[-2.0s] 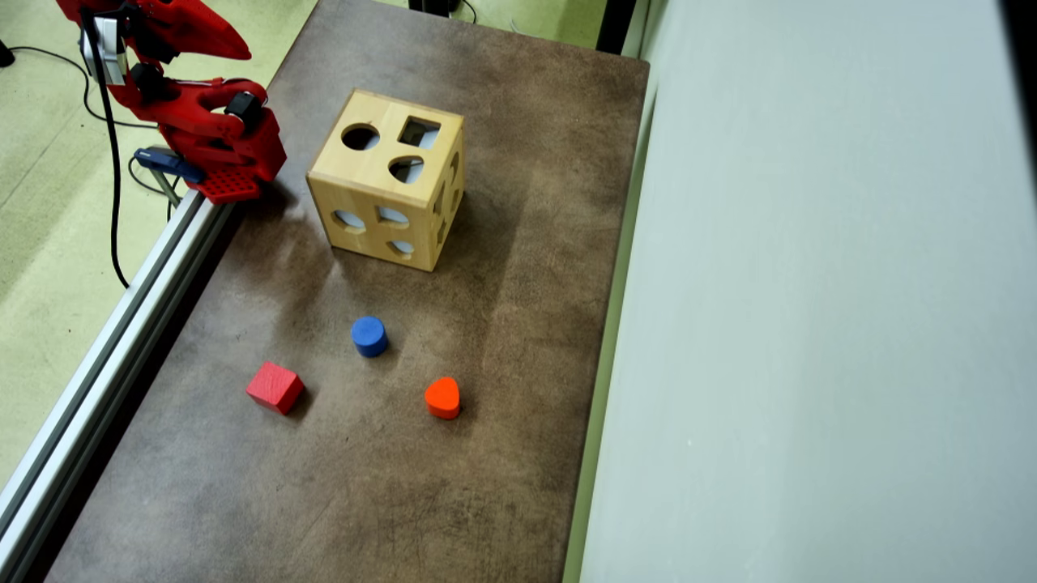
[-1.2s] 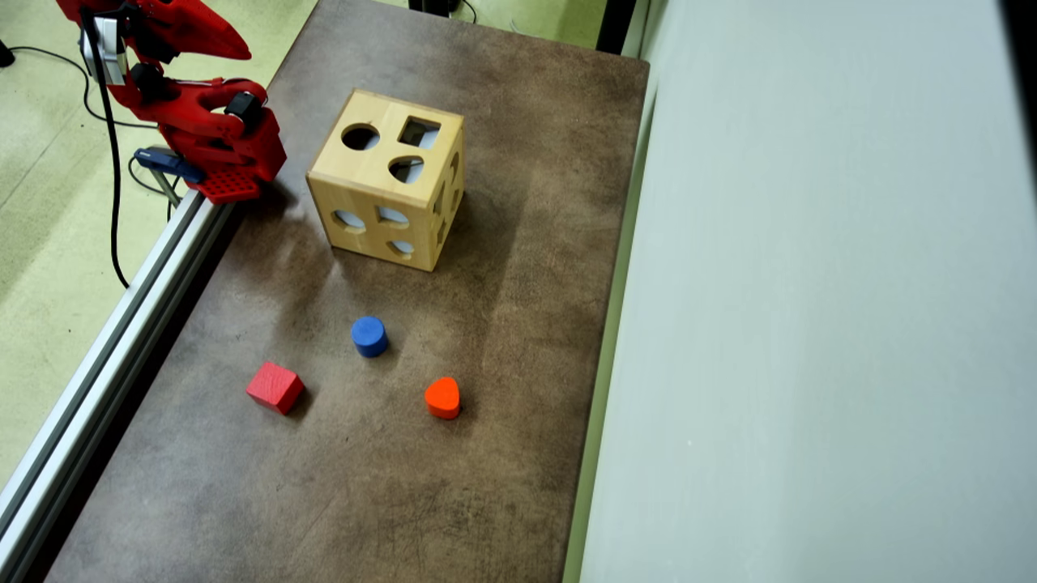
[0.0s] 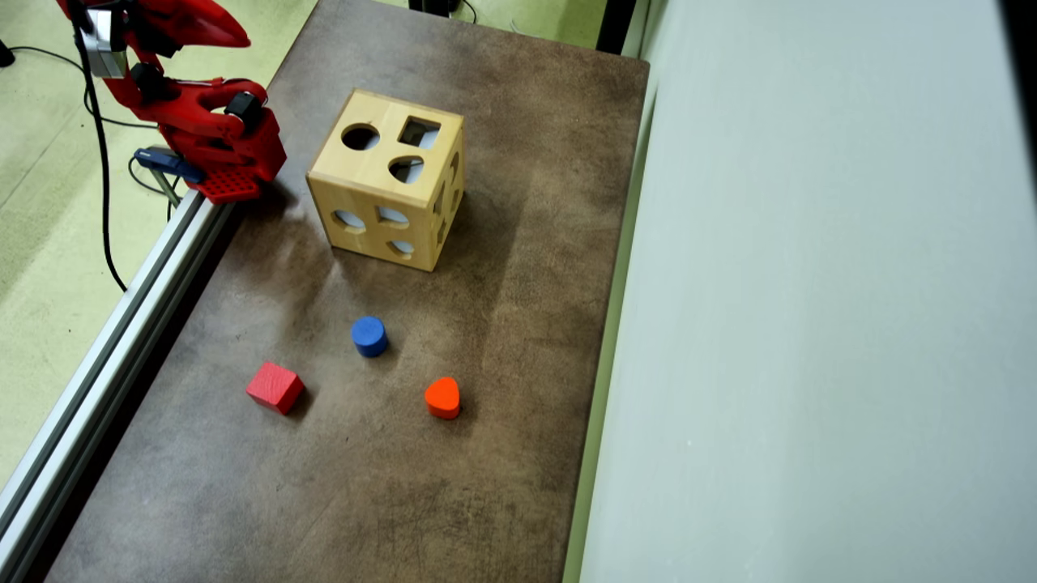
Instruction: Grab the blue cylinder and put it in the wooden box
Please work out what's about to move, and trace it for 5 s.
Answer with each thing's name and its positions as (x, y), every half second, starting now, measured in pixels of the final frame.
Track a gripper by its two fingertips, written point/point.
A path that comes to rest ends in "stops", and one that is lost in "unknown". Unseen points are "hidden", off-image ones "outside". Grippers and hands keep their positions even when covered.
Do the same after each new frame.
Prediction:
gripper: (256, 42)/(256, 43) (305, 47)/(305, 47) (346, 161)/(346, 161) (351, 245)/(350, 245) (341, 261)/(330, 250) (342, 282)/(317, 256) (343, 289)/(316, 261) (332, 312)/(308, 281) (332, 314)/(309, 283) (346, 324)/(321, 294) (353, 320)/(327, 290)

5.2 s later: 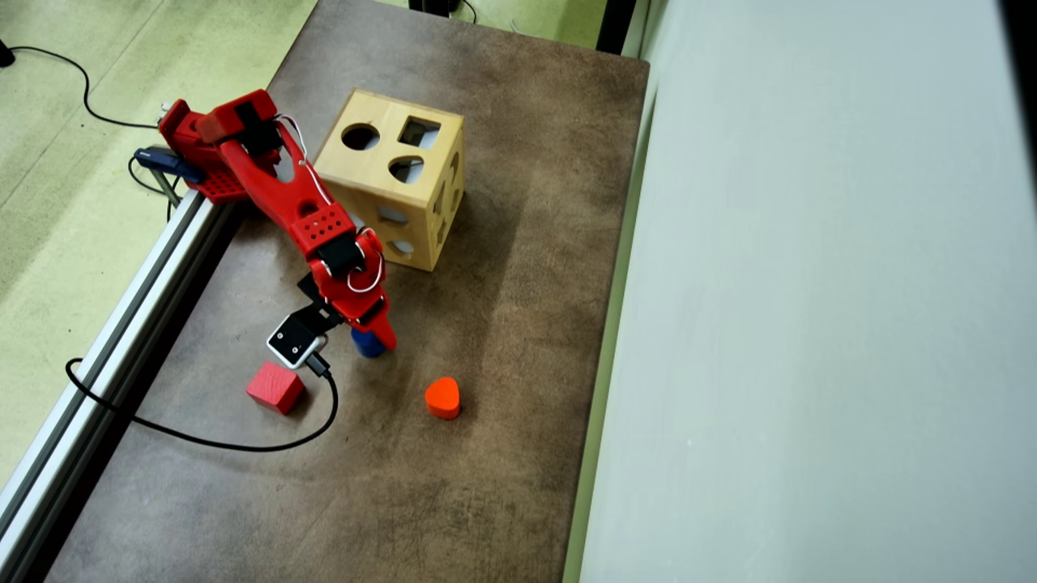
gripper: (352, 320)/(327, 290) (355, 326)/(330, 296) (355, 327)/(330, 297) (356, 330)/(331, 301) (356, 331)/(339, 310) (359, 337)/(342, 317) stops

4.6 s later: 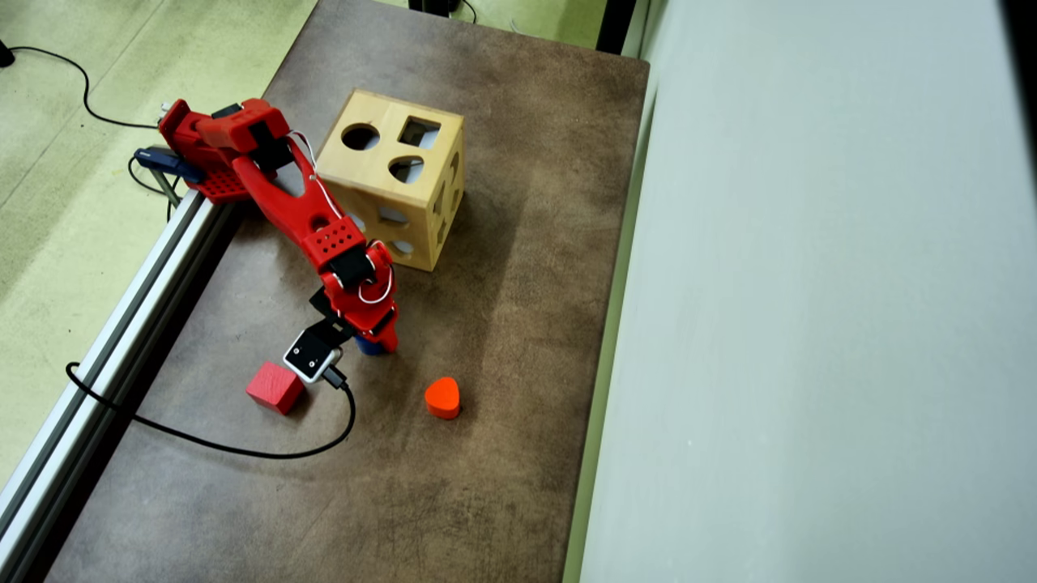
blue cylinder: (371, 335) (371, 336) (371, 337) (363, 315) (352, 282) (336, 211) (346, 171) (356, 131) (360, 116) stops
gripper: (365, 334)/(346, 316) (363, 335)/(348, 320) (366, 336)/(351, 321) (368, 336)/(353, 322) (353, 290)/(338, 277) (343, 208)/(326, 200) (344, 153)/(324, 149) (356, 128)/(334, 127) stops

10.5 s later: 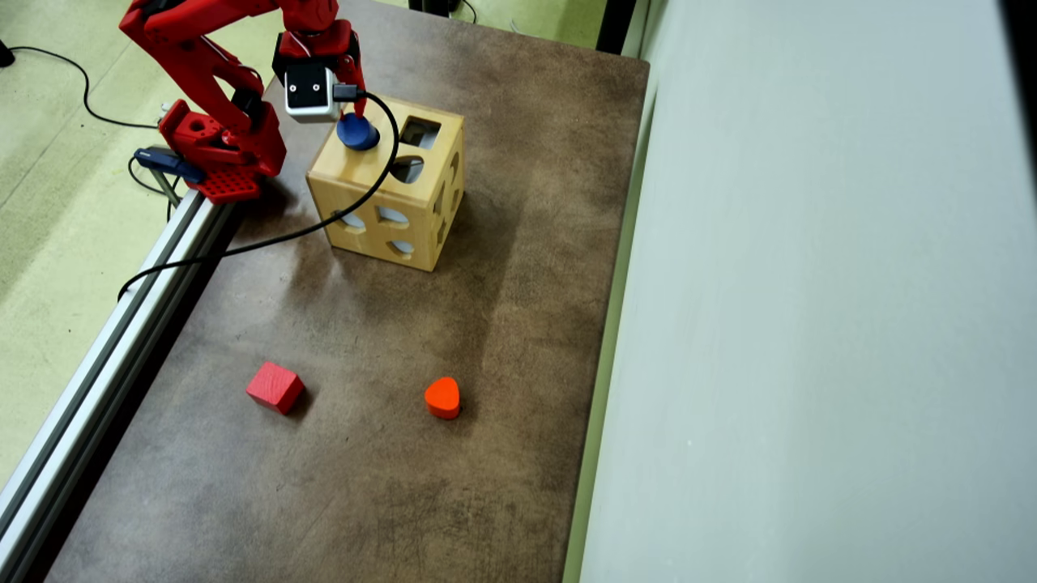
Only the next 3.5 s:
gripper: (355, 117)/(345, 117) (358, 124)/(349, 123) (364, 119)/(355, 118) (354, 142)/(345, 140) (345, 125)/(337, 124) (289, 70)/(289, 70) (257, 58)/(257, 59) (254, 57)/(254, 58)

